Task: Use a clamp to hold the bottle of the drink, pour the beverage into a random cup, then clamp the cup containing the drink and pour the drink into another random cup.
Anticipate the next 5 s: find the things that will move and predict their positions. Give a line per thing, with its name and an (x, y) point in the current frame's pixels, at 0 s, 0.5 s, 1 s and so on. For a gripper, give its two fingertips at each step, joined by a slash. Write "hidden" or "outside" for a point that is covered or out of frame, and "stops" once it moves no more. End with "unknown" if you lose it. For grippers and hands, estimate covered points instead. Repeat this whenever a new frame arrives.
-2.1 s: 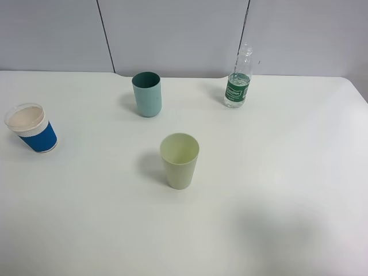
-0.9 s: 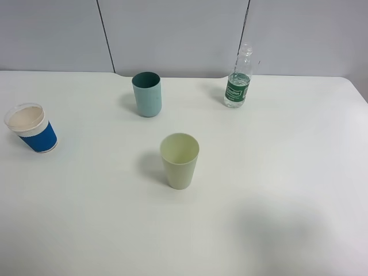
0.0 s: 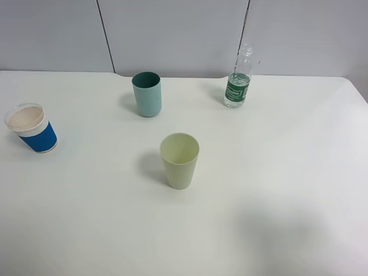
right gripper: outside outside outside outside (344, 94)/(347, 90) (309, 93)/(313, 90) (269, 93)/(276, 90) (255, 97)/(272, 93) (239, 99)/(267, 96) (224, 93)/(256, 93) (214, 89)/(249, 89)

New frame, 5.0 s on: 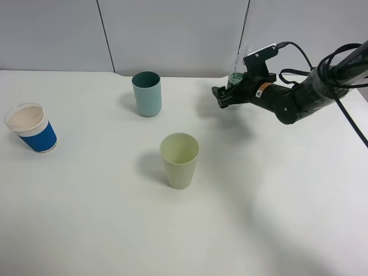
clear plastic bottle with green label: (239, 79) (237, 80) (233, 80) (228, 77) (211, 66) (185, 43) (174, 42) (168, 48) (169, 50) (171, 51) (172, 50)
right gripper: (213, 89)/(248, 89) (214, 85)/(245, 85) (219, 86)/(241, 87) (214, 84)/(236, 84) (198, 75)/(221, 71) (177, 55)/(197, 46) (169, 54)/(186, 40) (167, 60)/(179, 42) (170, 63)/(178, 41) (177, 62)/(179, 40) (180, 61)/(179, 39)

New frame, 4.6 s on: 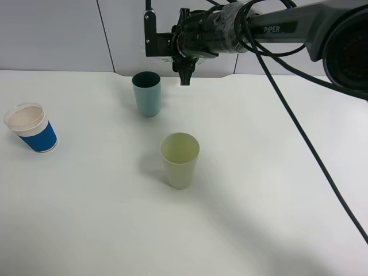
clear plastic bottle with green label: (171, 51) (173, 50) (174, 50) (175, 49) (176, 48) (176, 47) (177, 46) (176, 46) stops
right gripper: (178, 62)/(179, 40) (181, 61)/(179, 38) (184, 60)/(179, 37) (186, 58)/(180, 36) (187, 57)/(180, 35) (188, 56)/(179, 34) (188, 55)/(178, 33) (188, 53)/(177, 33) (187, 52)/(175, 32) (189, 50)/(175, 31) (190, 48)/(175, 30)

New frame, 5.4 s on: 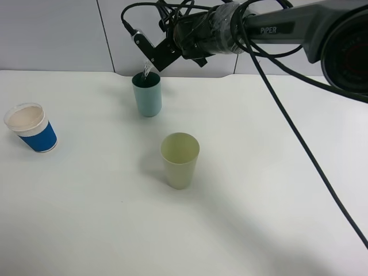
clear plastic bottle with green label: (174, 42) (170, 40) (167, 39) (168, 40) (187, 29) (209, 17) (204, 36) (185, 18) (203, 40) (219, 61) (227, 74)
right gripper: (187, 46)/(171, 30) (184, 43)/(166, 30) (182, 40)/(162, 29) (180, 47)/(168, 27) (189, 38)/(194, 23) (200, 26)/(223, 18) (191, 41)/(217, 39) (173, 24)/(198, 21) (188, 48)/(214, 46) (204, 71)/(229, 71) (211, 83)/(236, 82)

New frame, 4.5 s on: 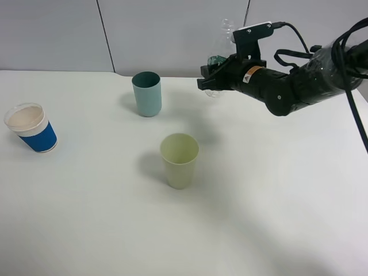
clear plastic bottle with green label: (219, 61) (227, 73) (234, 86) (236, 89) stops
right gripper: (204, 71)/(228, 70) (210, 82)/(236, 82) (217, 94)/(243, 94) (217, 88)/(247, 87) (219, 72)/(253, 72) (239, 40)/(272, 39) (327, 20)/(362, 17) outside outside outside outside

